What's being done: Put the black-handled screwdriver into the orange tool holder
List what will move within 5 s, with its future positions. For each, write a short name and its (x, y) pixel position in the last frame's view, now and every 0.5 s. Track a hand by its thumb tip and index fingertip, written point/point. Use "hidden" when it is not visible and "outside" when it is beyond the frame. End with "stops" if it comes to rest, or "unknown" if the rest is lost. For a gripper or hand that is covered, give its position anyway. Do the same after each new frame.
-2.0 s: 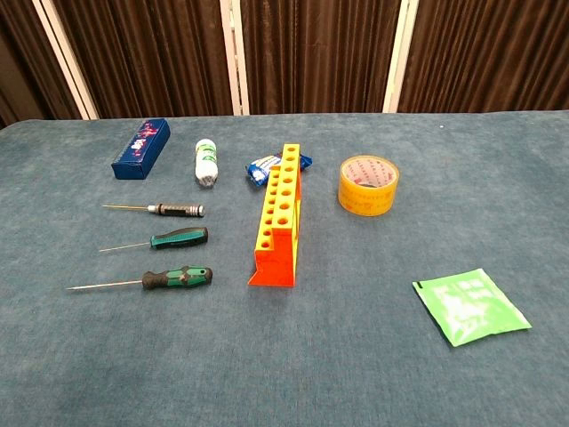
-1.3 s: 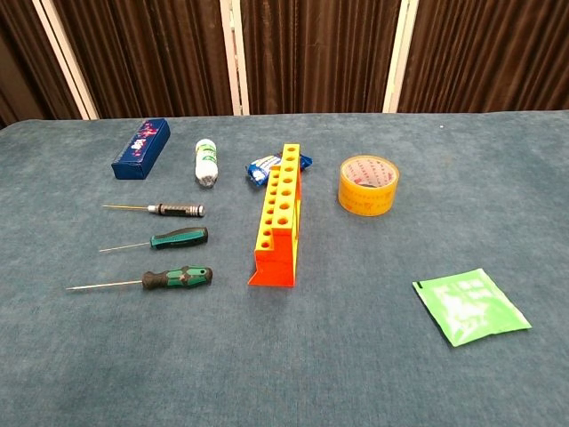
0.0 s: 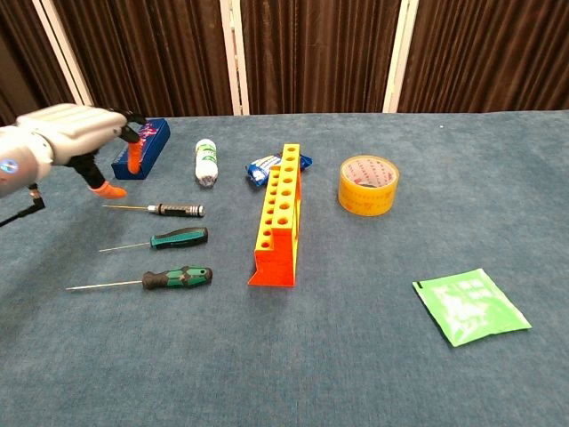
black-handled screwdriver: (164, 209) (164, 209) (164, 210) (164, 211) (199, 172) (240, 81) (287, 62) (301, 75) (301, 91) (297, 99) (296, 109)
robot hand with orange fingertips: (124, 193)/(134, 172) (153, 206)/(160, 189) (170, 214)/(175, 199) (182, 220)/(186, 205) (212, 179)/(214, 162) (256, 69)/(246, 50) (299, 32)/(285, 20) (313, 40)/(296, 29) (312, 62)/(297, 51) (309, 70)/(293, 59) (308, 82)/(293, 71)

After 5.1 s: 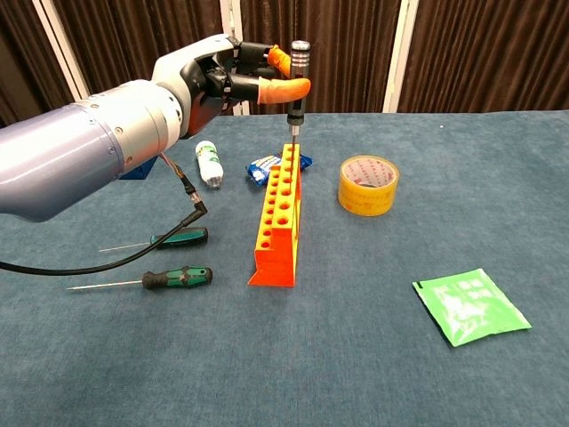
black-handled screwdriver: (296, 112) (293, 125) (288, 154) (285, 165) (287, 176) (288, 179) (288, 179) (289, 178) (287, 179) (286, 183) (285, 184)
robot hand with orange fingertips: (308, 85)/(293, 74) (303, 101)/(288, 88) (298, 131)/(284, 116) (294, 144)/(281, 127) (296, 156)/(284, 140) (299, 161)/(288, 145) (300, 160)/(287, 144) (301, 159)/(289, 143) (299, 161)/(287, 145) (295, 171)/(289, 138) (287, 155)/(287, 94)

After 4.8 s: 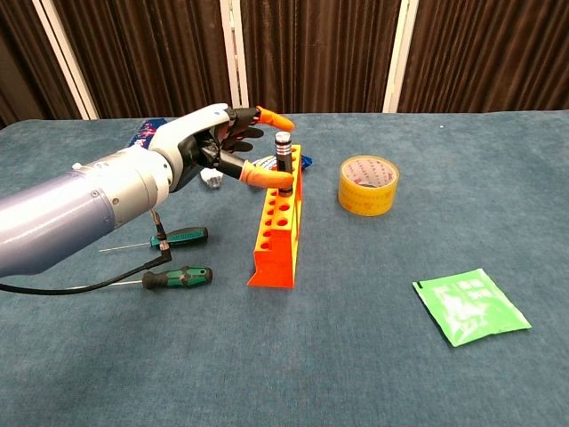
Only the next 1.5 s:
robot hand with orange fingertips: (291, 180)/(293, 127) (283, 126)/(281, 57) (159, 123)/(179, 33) outside

